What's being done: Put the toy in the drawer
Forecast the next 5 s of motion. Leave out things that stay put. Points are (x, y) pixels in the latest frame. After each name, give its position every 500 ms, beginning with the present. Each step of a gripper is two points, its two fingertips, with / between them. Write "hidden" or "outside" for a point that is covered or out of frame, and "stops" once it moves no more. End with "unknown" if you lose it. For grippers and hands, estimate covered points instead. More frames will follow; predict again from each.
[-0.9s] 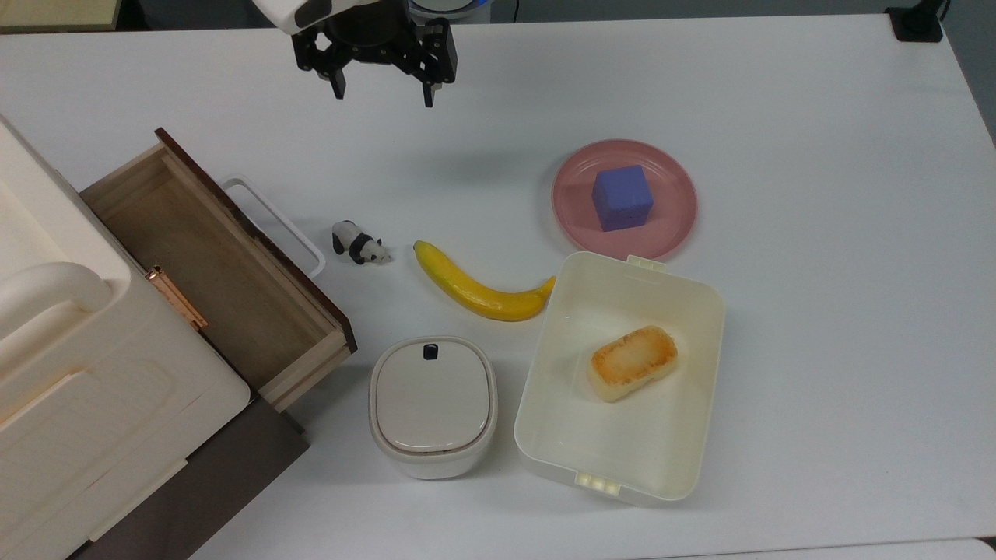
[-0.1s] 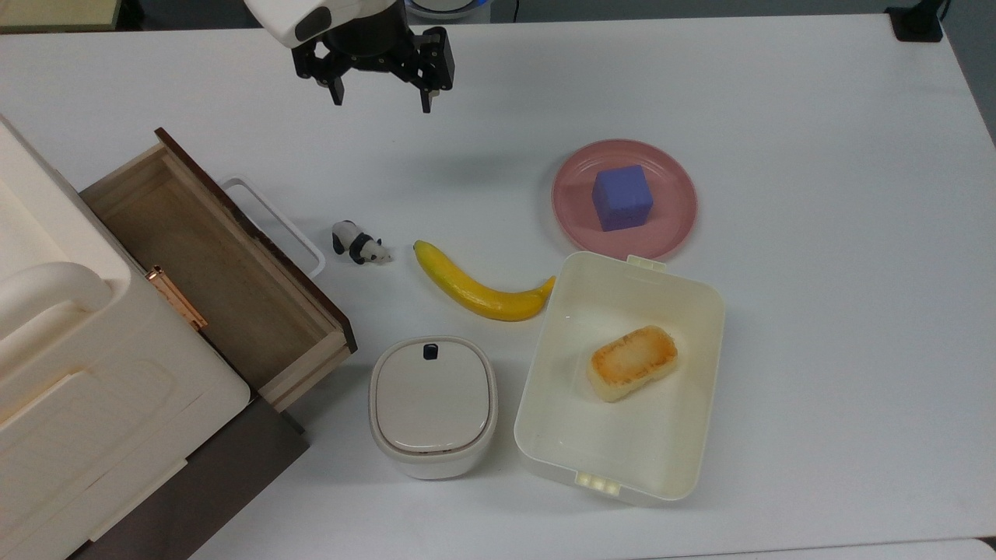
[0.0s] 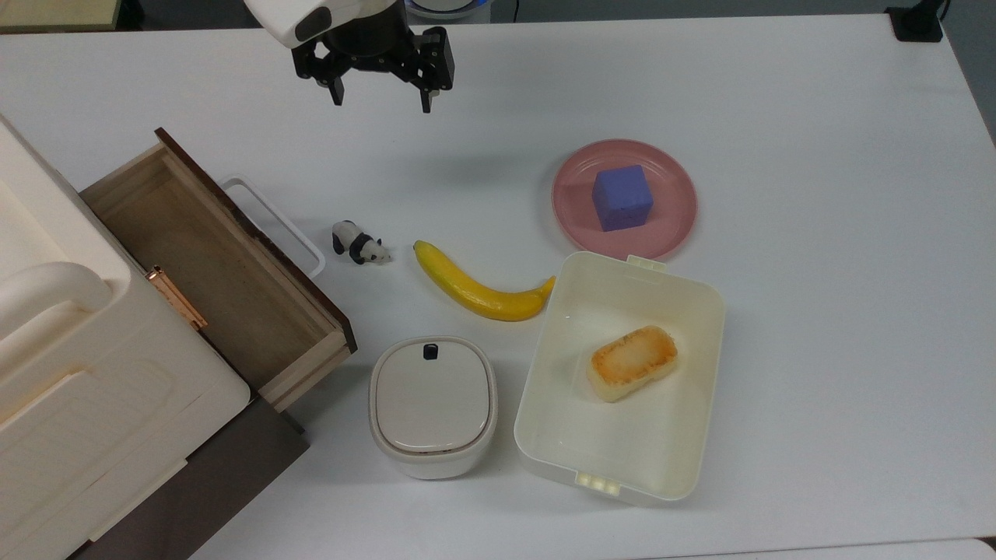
panda toy: (359, 244) (359, 244) (359, 244) (359, 244) (359, 244) (359, 244) (359, 244) (359, 244) (366, 245) (363, 238) (319, 190)
gripper: (343, 101)/(423, 106) (343, 101)/(423, 106) (343, 102)/(423, 106) (347, 105)/(423, 107) (349, 109)/(419, 107) (320, 180)/(381, 163) (312, 227)/(366, 209) (324, 240)/(367, 224) (335, 243)/(366, 231) (342, 241)/(366, 231) (304, 179)/(333, 171)

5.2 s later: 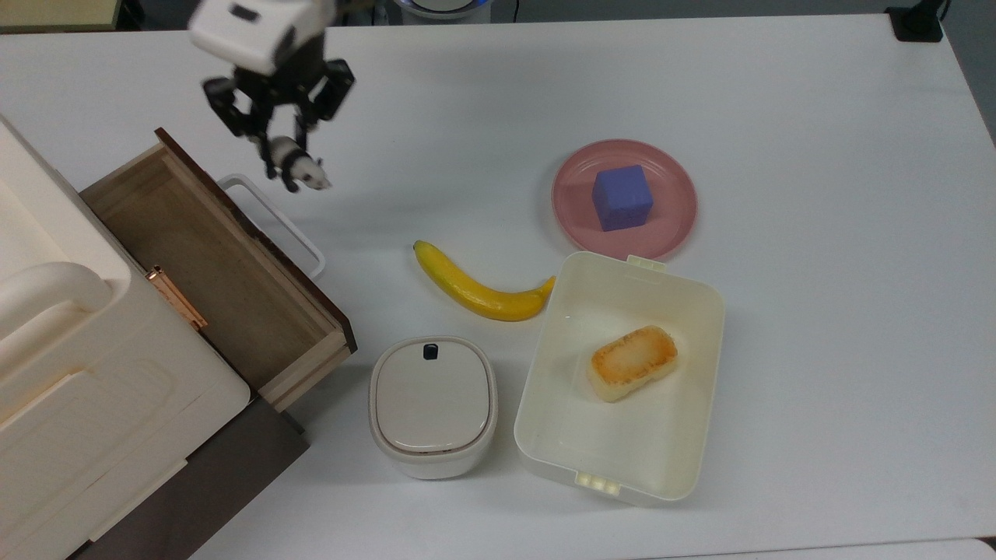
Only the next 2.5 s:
panda toy: (296, 165) (208, 183) (198, 238) (204, 255) stops
gripper: (267, 156)/(299, 149) (166, 146)/(204, 143) (150, 216)/(194, 210) (137, 211)/(199, 207) (240, 159)/(303, 153) (329, 141)/(409, 137)

